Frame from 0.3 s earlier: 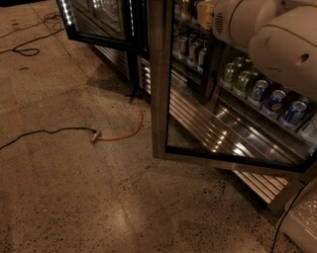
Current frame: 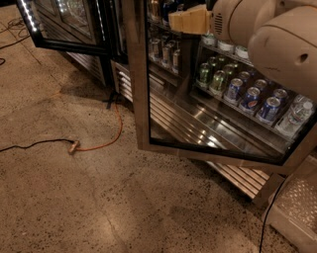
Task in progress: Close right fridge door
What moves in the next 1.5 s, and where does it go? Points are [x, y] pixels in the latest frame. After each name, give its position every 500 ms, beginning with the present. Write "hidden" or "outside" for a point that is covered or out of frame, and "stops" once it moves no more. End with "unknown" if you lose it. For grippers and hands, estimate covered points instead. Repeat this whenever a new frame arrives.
steel-framed glass fridge door: [224, 80] [237, 86] [241, 90] [241, 92]

